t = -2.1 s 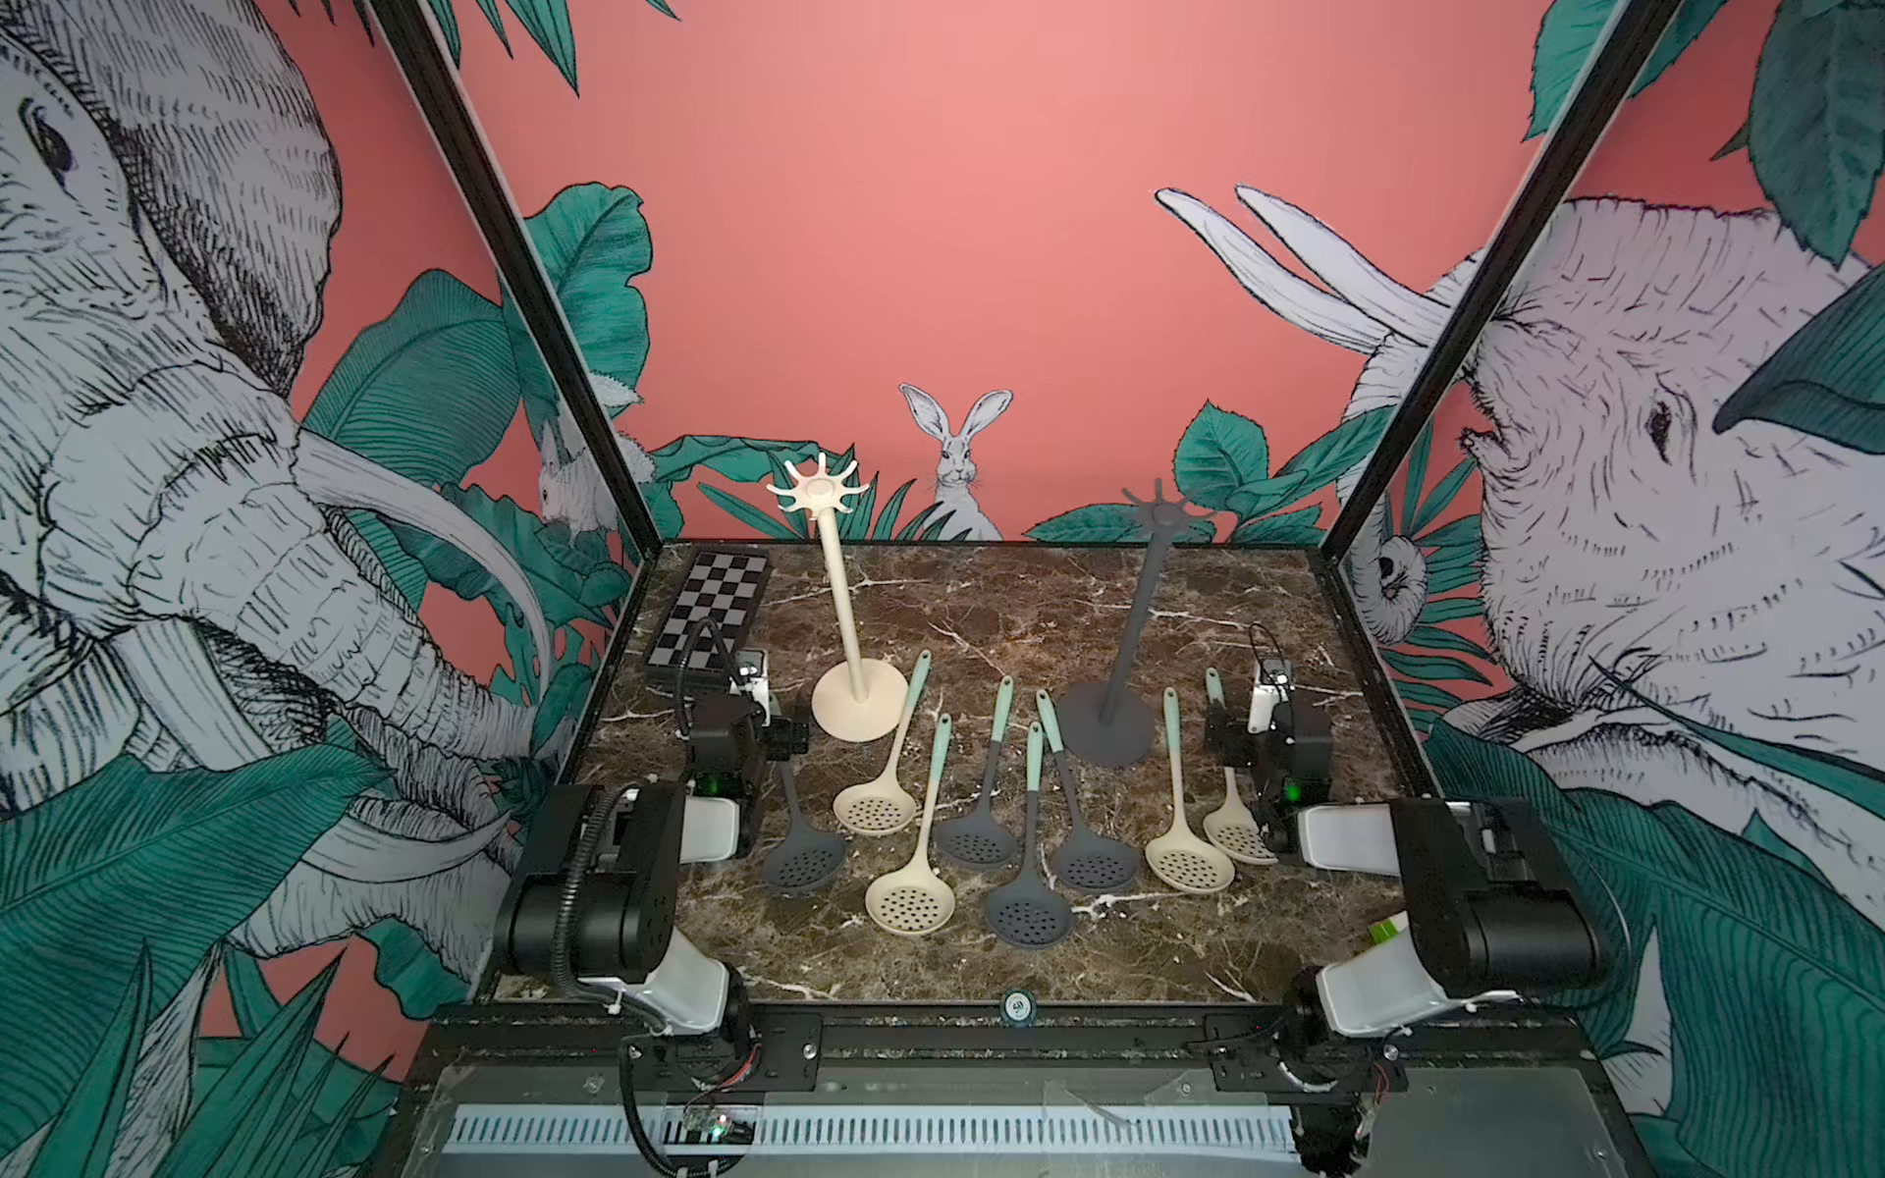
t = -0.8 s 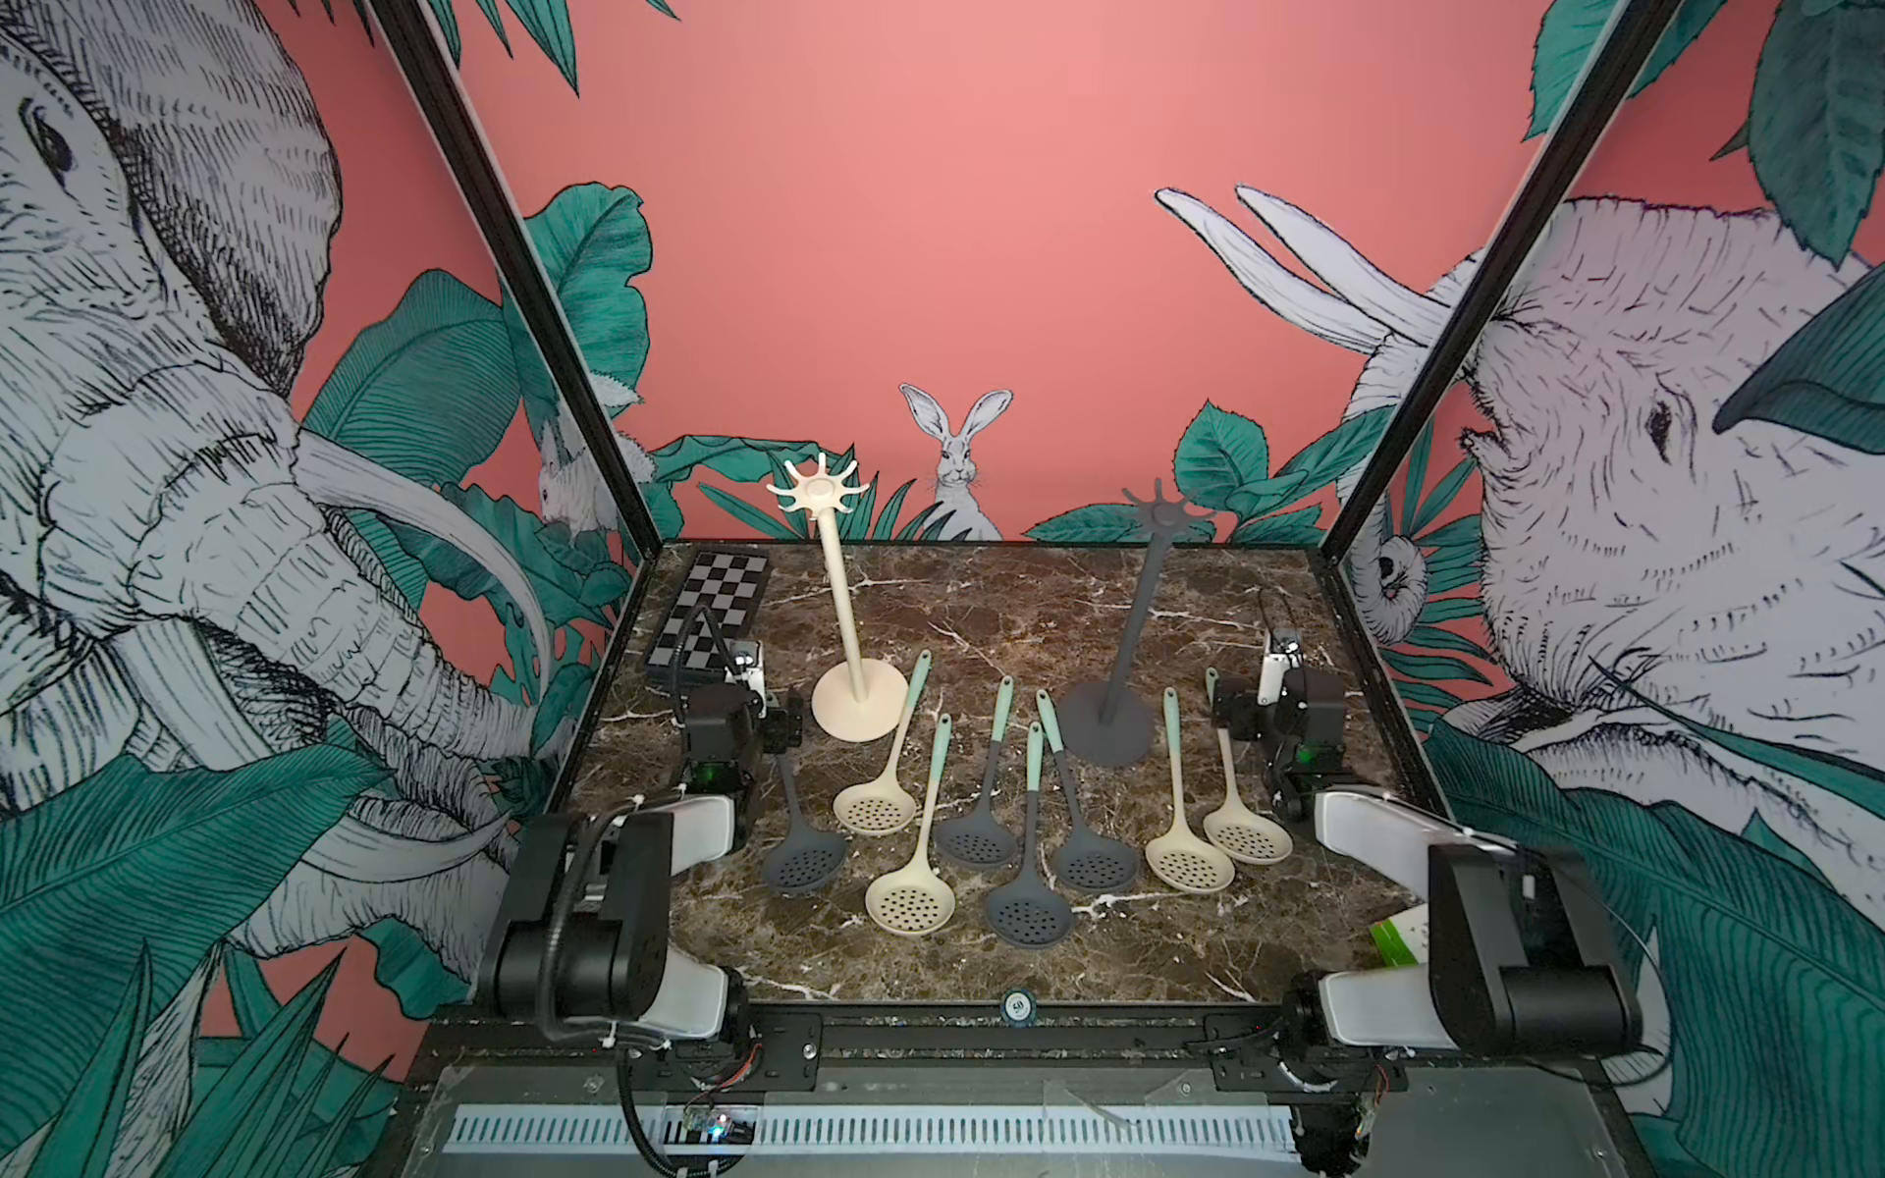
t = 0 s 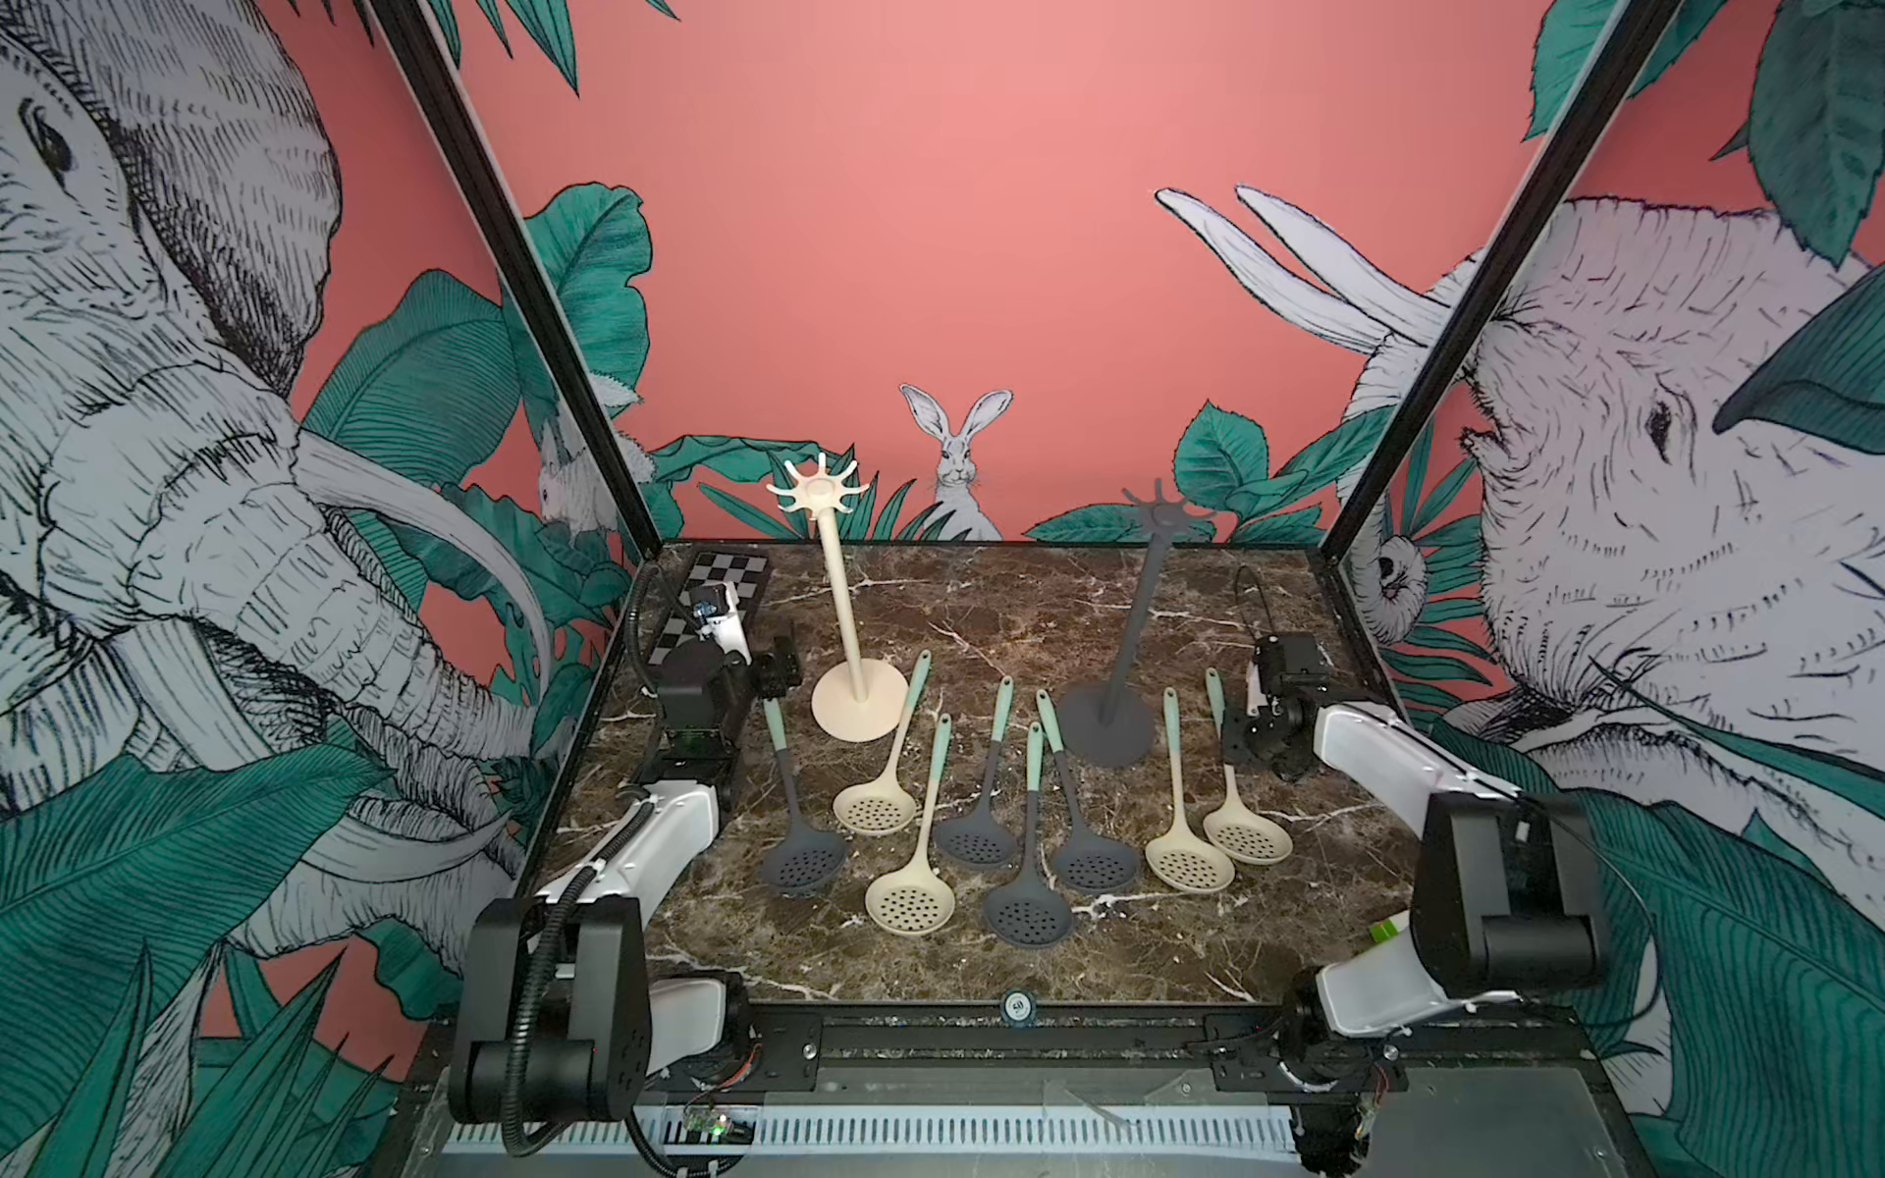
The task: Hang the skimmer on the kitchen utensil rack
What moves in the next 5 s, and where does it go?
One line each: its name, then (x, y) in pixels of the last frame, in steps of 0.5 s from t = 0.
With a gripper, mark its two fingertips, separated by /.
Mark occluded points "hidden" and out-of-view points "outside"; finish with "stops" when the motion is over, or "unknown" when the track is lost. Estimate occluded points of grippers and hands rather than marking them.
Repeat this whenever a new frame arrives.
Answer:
cream skimmer with mint handle: (1237, 786) (1237, 786) (1246, 774) (1274, 731) (1272, 696) (1239, 682) (1226, 686) (1223, 701) (1213, 699) (1190, 664) (1166, 641)
robot's right gripper: (1230, 744)/(1258, 749) (1218, 762)/(1237, 766) (1231, 759)/(1235, 760) (1267, 692)/(1272, 693) (1290, 649)/(1295, 649) (1223, 648)/(1228, 646) (1212, 658)/(1216, 657) (1204, 675)/(1207, 674) (1195, 674)/(1198, 672) (1186, 688)/(1209, 680) (1208, 731)/(1234, 736)

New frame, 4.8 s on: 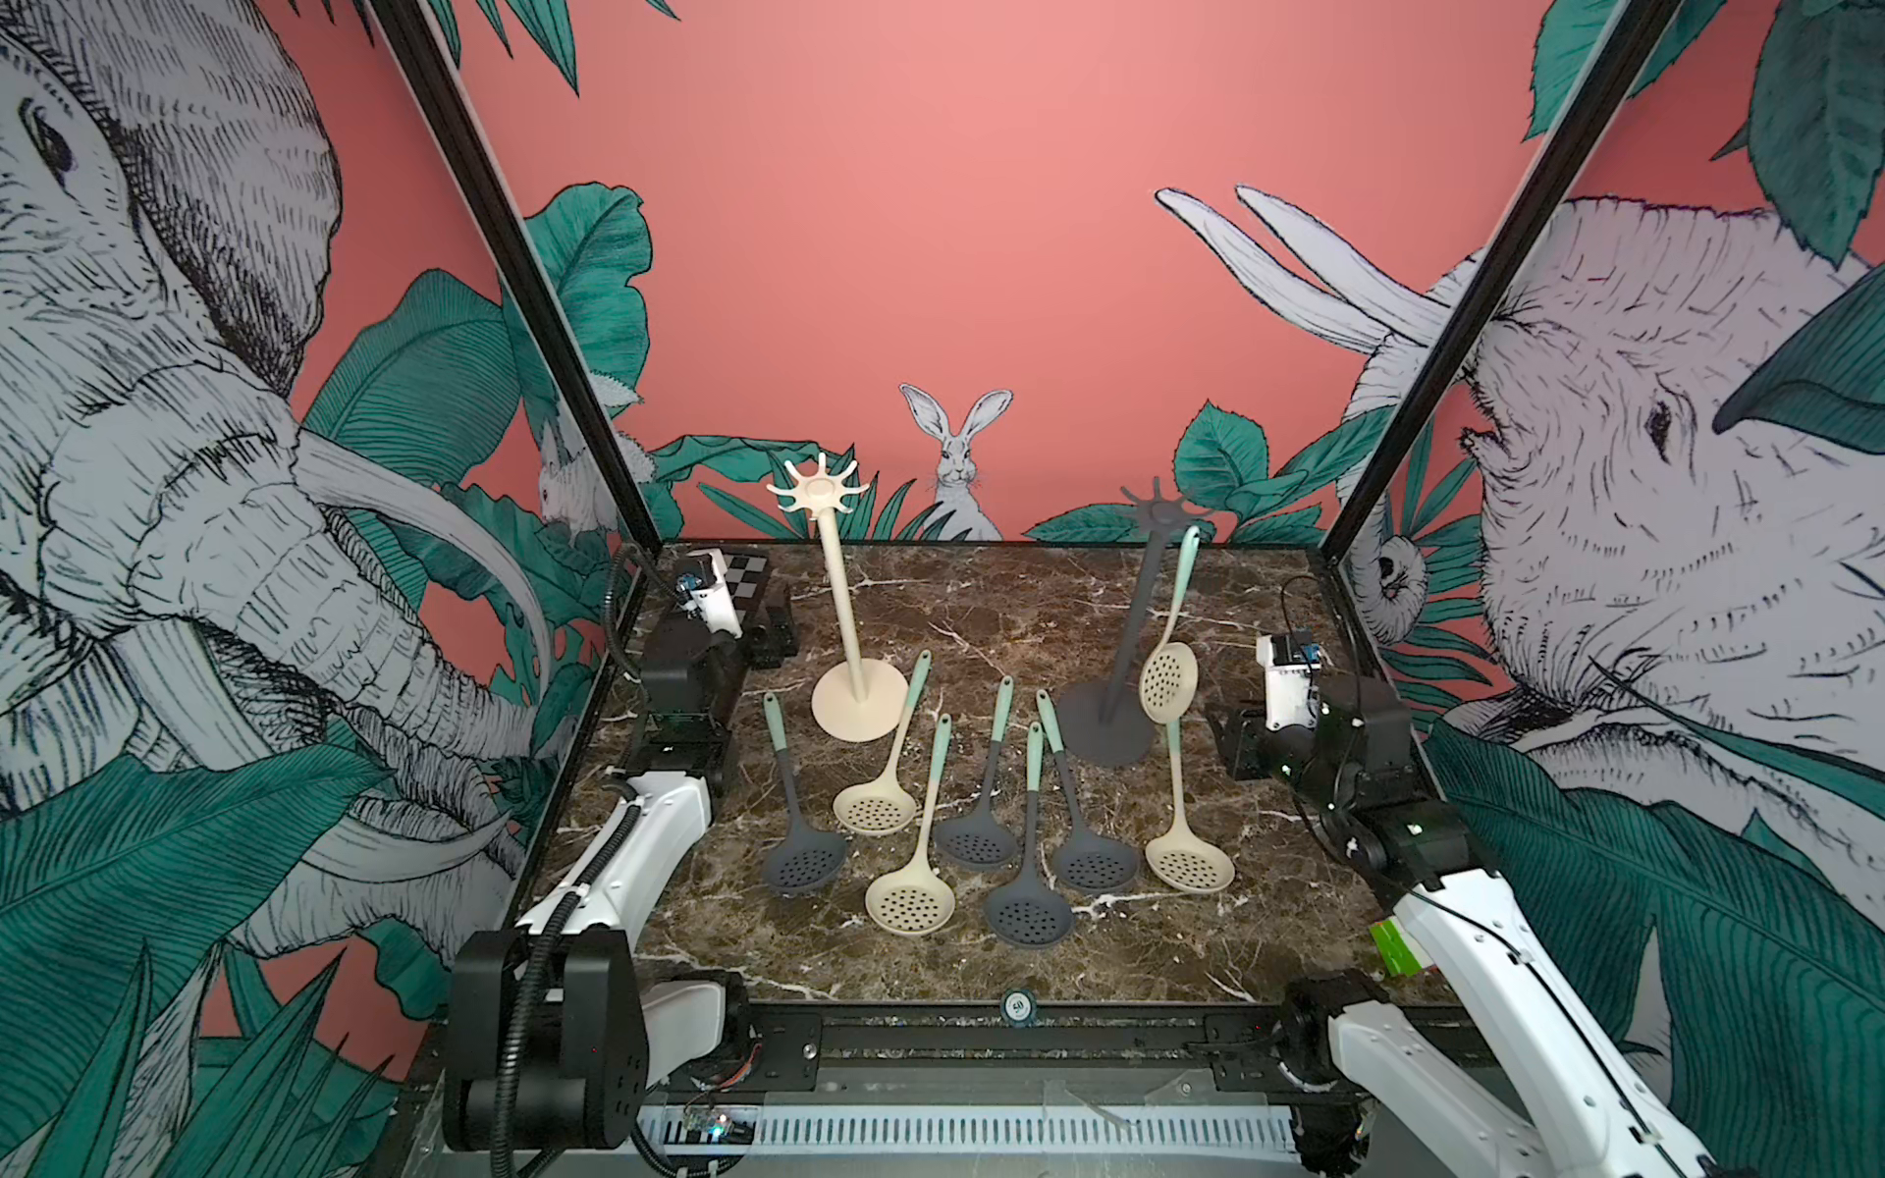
cream skimmer with mint handle: (1184, 810) (1184, 810) (1184, 810) (1194, 800) (1210, 784) (1237, 749) (1237, 682) (1192, 662) (1140, 699) (1129, 719) (1125, 716)
robot's right gripper: (1208, 704)/(1235, 703) (1185, 773)/(1206, 781) (1171, 780)/(1187, 787) (1169, 773)/(1172, 774) (1207, 754)/(1208, 755) (1251, 720)/(1252, 720) (1262, 640)/(1263, 640) (1194, 616)/(1194, 615) (1138, 656)/(1138, 656) (1128, 673)/(1129, 672) (1127, 672)/(1127, 672)

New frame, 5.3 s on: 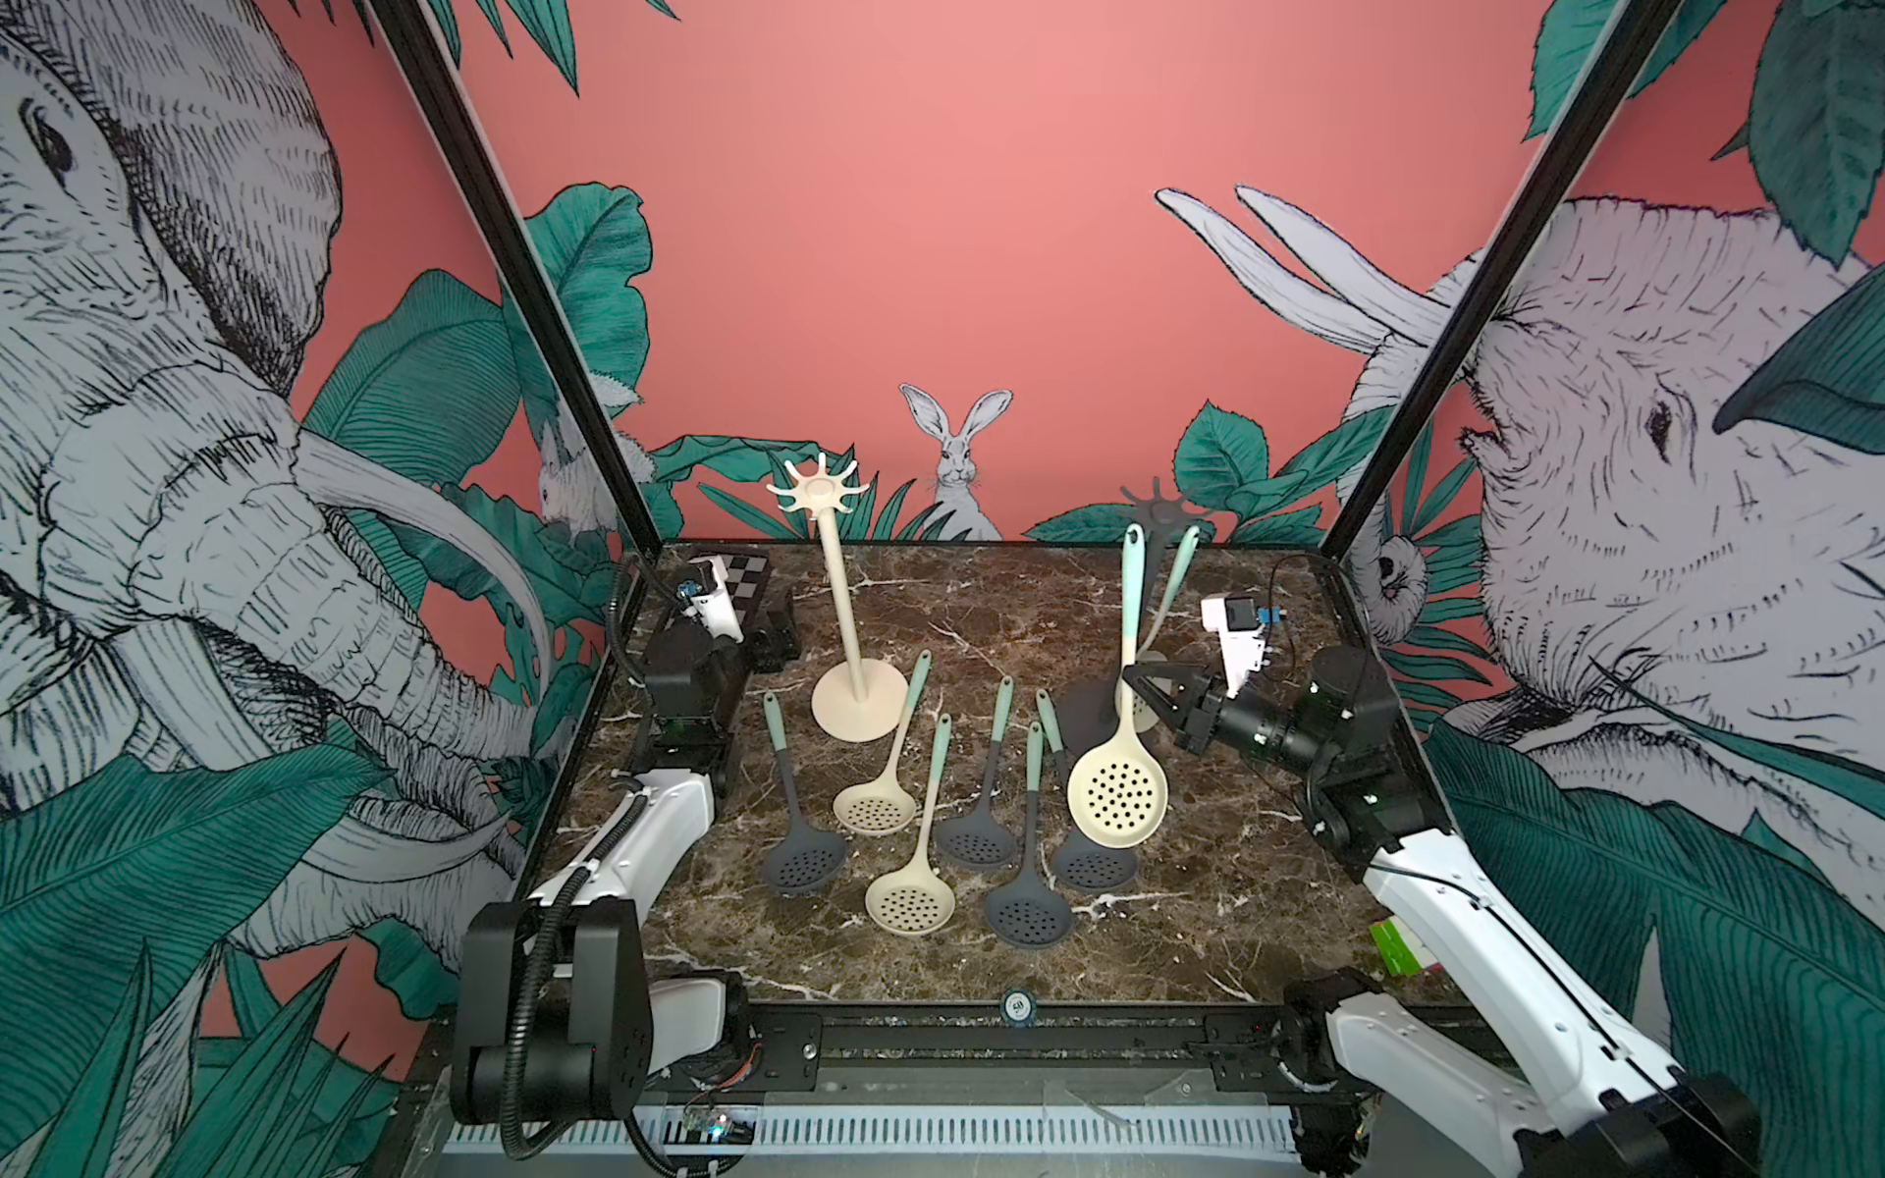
cream skimmer with mint handle: (1122, 713) (1104, 683) (1104, 616) stops
dark gray skimmer with mint handle: (1078, 810) (1078, 810) (1078, 810) (1078, 810) (1078, 810) (1078, 810) (1078, 810) (1078, 810) (1076, 809) (1065, 781) (1033, 712)
robot's right gripper: (1126, 671)/(1127, 671) (1119, 692)/(1127, 687) (1119, 727)/(1134, 722) (1111, 802)/(1129, 797) (1093, 838)/(1116, 830) (1075, 882)/(1099, 862) (1057, 892)/(1077, 866) (1061, 894)/(1071, 876) (1065, 887)/(1065, 887) (1051, 838)/(1052, 838) (1024, 766)/(1025, 766)

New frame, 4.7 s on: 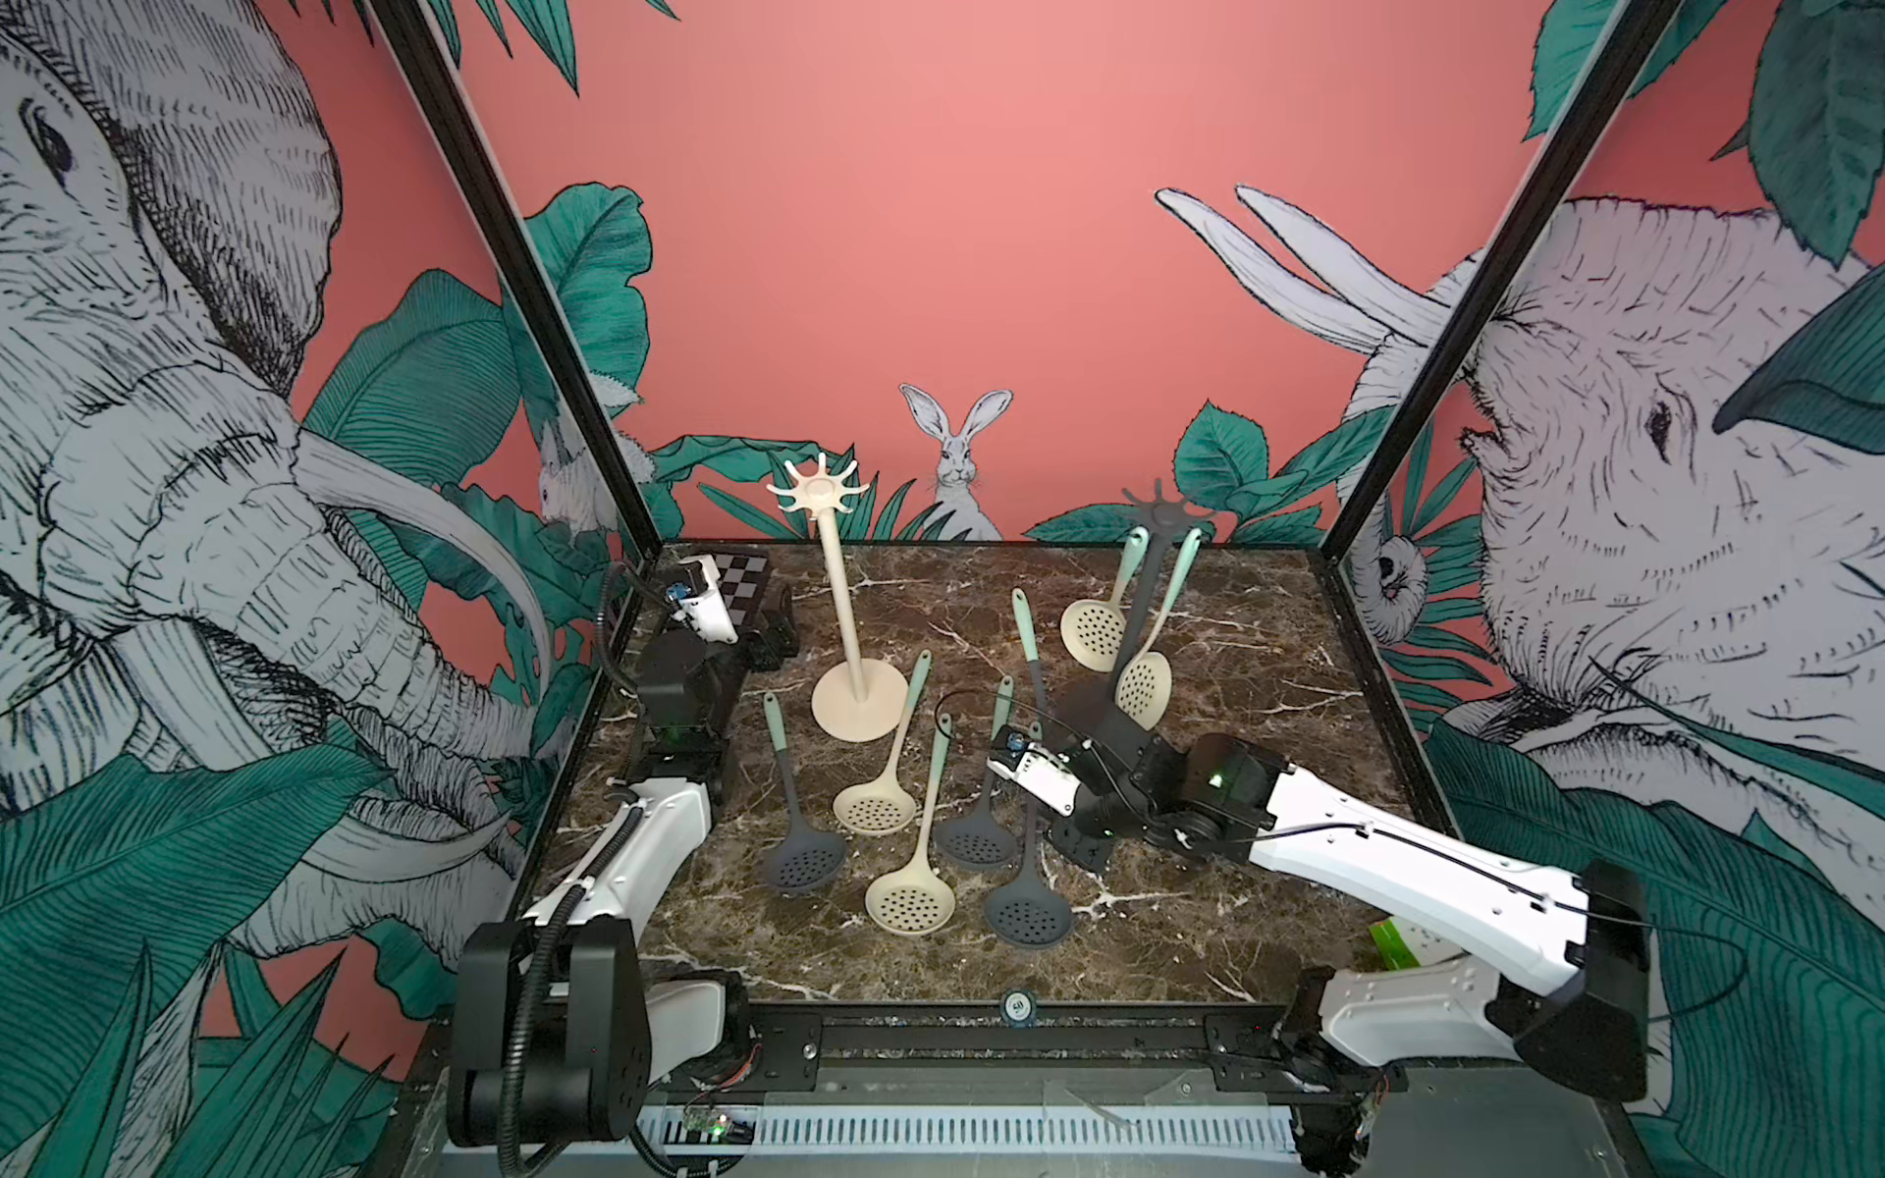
dark gray skimmer with mint handle: (1057, 751) (1017, 686) (976, 622) (951, 585) (943, 595) (945, 597) (954, 600) stops
robot's left gripper: (725, 590)/(786, 582) (711, 566)/(758, 568) (807, 476)/(839, 502) (912, 486)/(929, 493) (948, 490)/(950, 491) (943, 489)/(947, 490) (963, 486)/(965, 488) (978, 494)/(980, 497) stops
robot's right gripper: (1043, 809)/(1043, 809) (1012, 722)/(1012, 722) (973, 702)/(973, 702) (958, 714)/(959, 714) (953, 725)/(953, 725) (966, 728)/(988, 684) (950, 643)/(971, 617) (944, 594)/(957, 582) (939, 586)/(952, 574) (966, 578)/(983, 565) (942, 575)/(944, 573)

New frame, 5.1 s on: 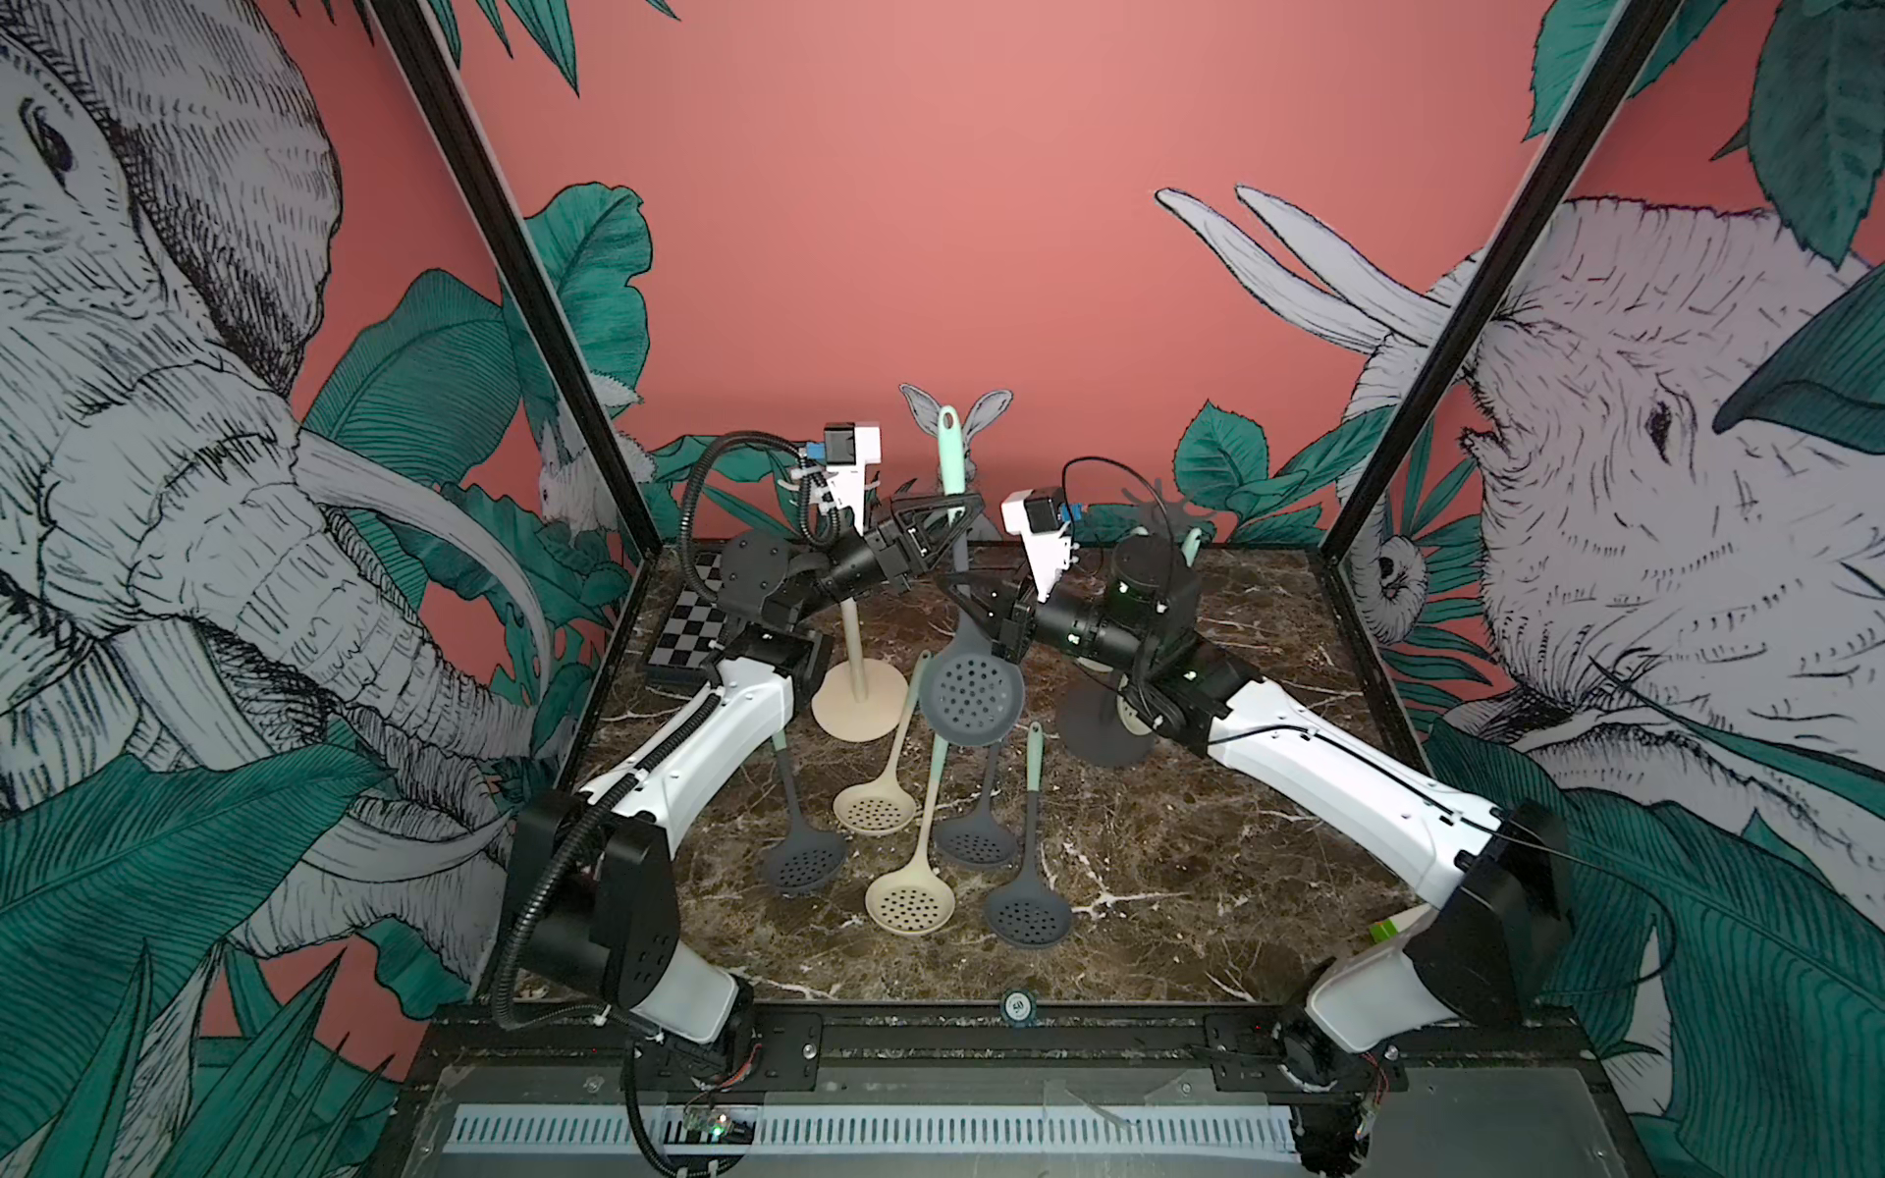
dark gray skimmer with mint handle: (963, 607) (1069, 648) (1134, 727) (1144, 720) (1143, 721) (1143, 720) (1139, 722) (1133, 721) (1130, 717) (1125, 704) (1125, 692)
robot's right gripper: (944, 576)/(945, 576) (1047, 619)/(1048, 617) (1116, 692)/(1117, 690) (1129, 683)/(1130, 682) (1127, 683)/(1128, 682) (1129, 683)/(1129, 682) (1122, 686)/(1123, 686) (1116, 687)/(1116, 686) (1114, 692)/(1115, 690) (1111, 704)/(1116, 700) (1126, 709)/(1141, 702)

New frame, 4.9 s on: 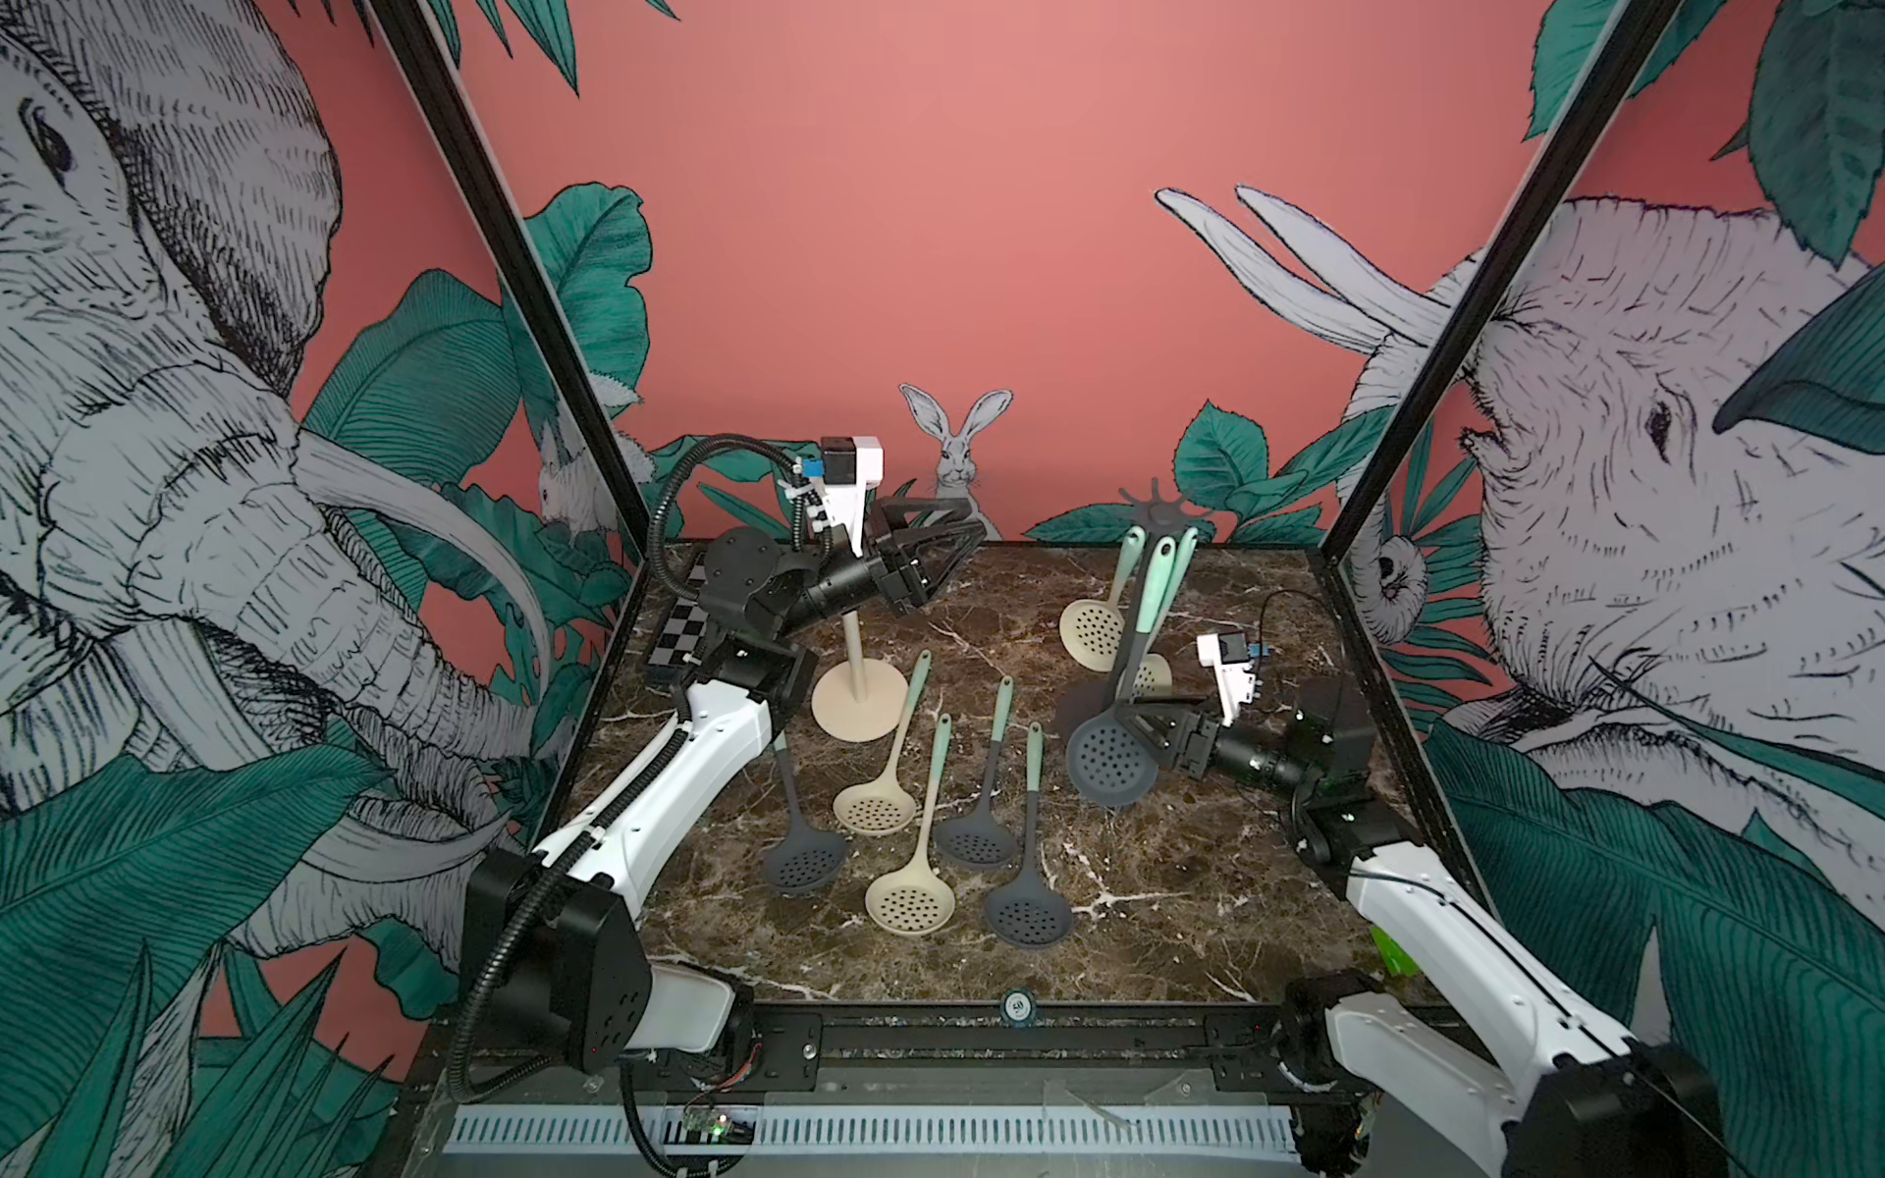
robot's left gripper: (973, 504)/(986, 526) (973, 503)/(986, 527) (973, 503)/(986, 527) (974, 509)/(988, 531) (1032, 557)/(1054, 587) (1053, 609)/(1078, 623) (1059, 600)/(1081, 611) (1056, 608)/(1070, 615) (1070, 612)/(1076, 617) (1073, 622)/(1074, 623) (1061, 619)/(1061, 620)
robot's right gripper: (1119, 711)/(1132, 705) (1155, 669)/(1169, 659) (1130, 614)/(1142, 605) (1142, 621)/(1158, 613) (1155, 657)/(1174, 650) (1205, 655)/(1228, 653) (1208, 658)/(1232, 657) stops

